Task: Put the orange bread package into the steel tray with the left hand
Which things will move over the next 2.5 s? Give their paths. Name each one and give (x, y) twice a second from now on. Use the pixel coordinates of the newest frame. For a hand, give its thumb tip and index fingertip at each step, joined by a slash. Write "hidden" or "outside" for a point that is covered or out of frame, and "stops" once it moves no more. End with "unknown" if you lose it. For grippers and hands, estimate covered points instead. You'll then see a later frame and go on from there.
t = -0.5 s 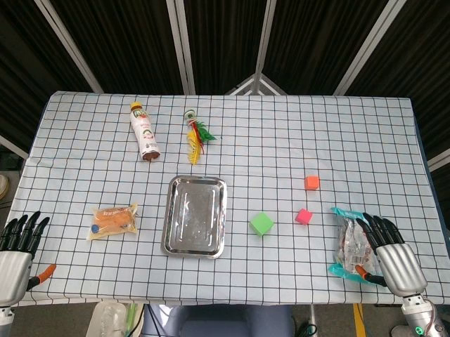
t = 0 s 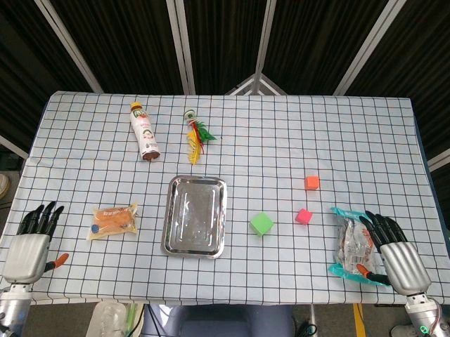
orange bread package: (113, 221) (117, 220) (126, 216) (157, 209) (195, 207) (199, 209)
left hand: (67, 254)/(63, 206) (104, 232)/(109, 187) (114, 229)/(116, 198) (144, 221)/(147, 196) (180, 217)/(189, 185) (182, 222)/(195, 179)
right hand: (357, 265)/(360, 217) (364, 257)/(369, 209) (365, 256)/(370, 208) (366, 255)/(372, 207) stops

